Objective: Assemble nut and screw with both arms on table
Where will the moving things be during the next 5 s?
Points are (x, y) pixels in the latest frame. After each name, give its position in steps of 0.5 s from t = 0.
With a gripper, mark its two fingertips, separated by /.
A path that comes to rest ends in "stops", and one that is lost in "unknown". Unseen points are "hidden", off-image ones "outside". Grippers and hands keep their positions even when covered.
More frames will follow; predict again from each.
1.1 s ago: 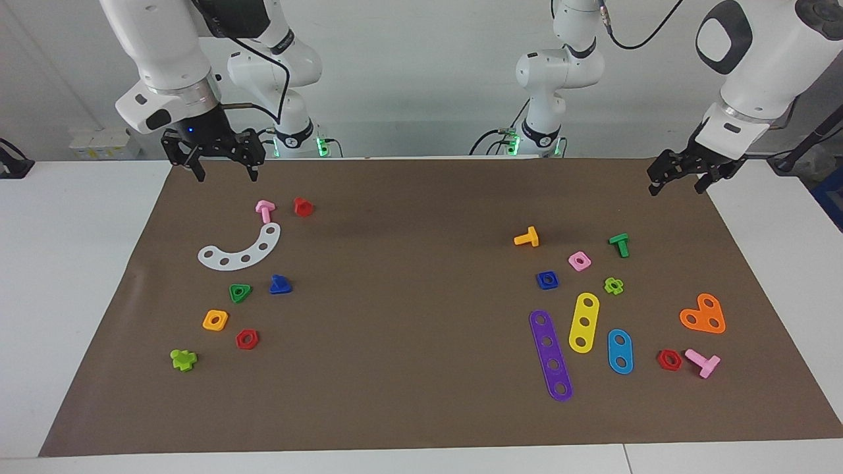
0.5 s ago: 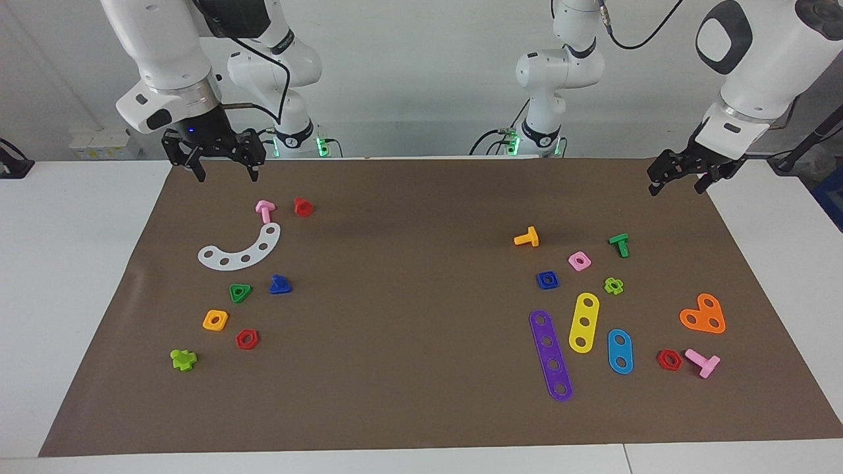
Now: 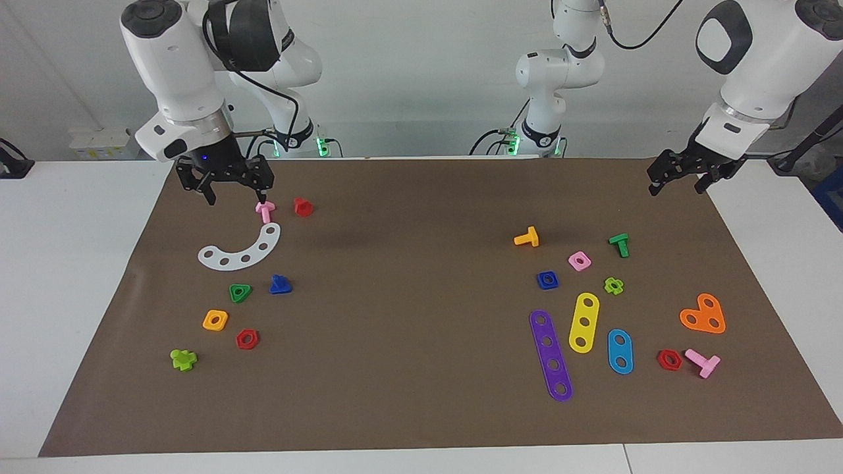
blue triangle-head screw: (279, 286) (279, 286) (279, 286) (279, 286) (279, 286) (278, 286) (281, 286) (318, 283) (377, 279) (399, 283) (403, 284)
blue square nut: (547, 279) (547, 279) (547, 279) (547, 279) (547, 279) (547, 279) (547, 280) (548, 282) (547, 281) (544, 286) (495, 282)
robot's left gripper: (656, 191)/(699, 189) (656, 191)/(699, 189) (656, 191)/(699, 189) (655, 187)/(699, 185) (624, 196)/(664, 197) (558, 272)/(590, 269) (539, 294)/(566, 290) (541, 287)/(567, 282) (535, 281)/(551, 277) (537, 285)/(553, 281) (491, 289)/(507, 285)
robot's right gripper: (214, 201)/(261, 200) (230, 236)/(274, 235) (246, 269)/(286, 268) (264, 281)/(299, 279) (269, 282)/(296, 279) (266, 285)/(278, 284) (271, 286)/(279, 285) (315, 282)/(322, 281) (372, 275)/(380, 275) (400, 281)/(407, 282) (373, 277)/(406, 280)

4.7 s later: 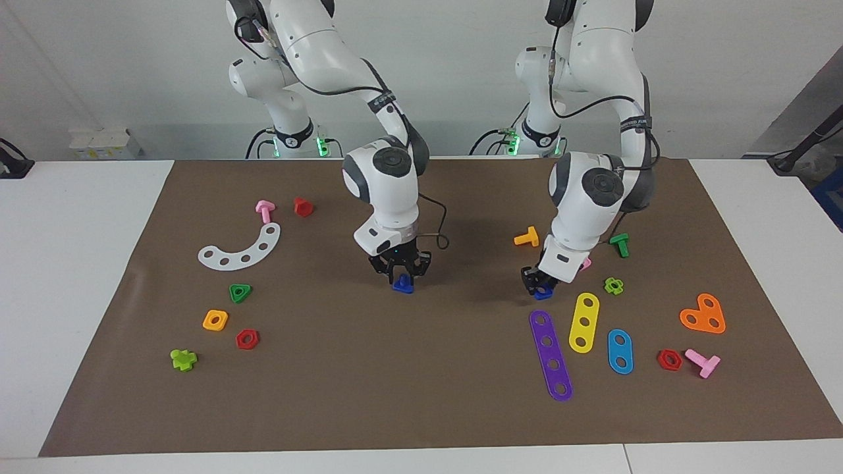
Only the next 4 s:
blue square nut: (543, 291) (457, 274) (408, 264) (406, 267) (406, 275) stops
robot's left gripper: (532, 292)/(548, 288) (442, 279)/(459, 275) (389, 262)/(406, 259) (394, 270)/(411, 267) (393, 276)/(410, 273) (394, 280)/(410, 277) (406, 289)/(441, 280) (552, 243)/(590, 234) (620, 190)/(659, 183)
robot's right gripper: (392, 283)/(410, 284) (349, 260)/(388, 266) (260, 237)/(304, 241) (215, 225)/(261, 226) (212, 215)/(260, 213) (212, 210)/(260, 206) (211, 209)/(260, 205) stops

